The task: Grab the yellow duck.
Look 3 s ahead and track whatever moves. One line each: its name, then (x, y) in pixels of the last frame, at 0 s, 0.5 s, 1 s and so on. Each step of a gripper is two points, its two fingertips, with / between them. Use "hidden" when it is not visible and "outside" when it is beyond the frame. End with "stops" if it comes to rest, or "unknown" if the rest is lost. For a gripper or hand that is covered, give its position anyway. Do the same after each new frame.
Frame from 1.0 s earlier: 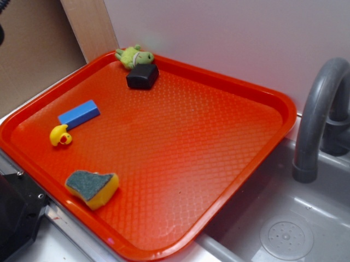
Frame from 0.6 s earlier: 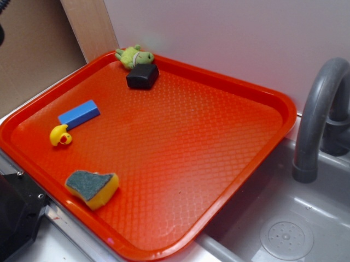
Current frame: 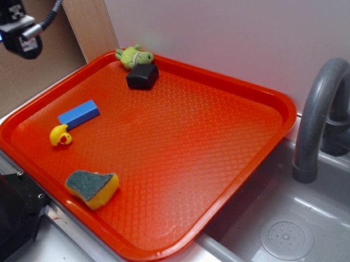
yellow rubber duck: (60, 136) (60, 136) (60, 136) (60, 136) (60, 136) (63, 127) (67, 117)
robot's right gripper: (4, 41)/(29, 55) (36, 80)/(65, 99) (30, 113)/(58, 132) (26, 118)/(55, 137) (43, 128)/(71, 148) (56, 132)/(74, 146) (61, 127)/(75, 137)

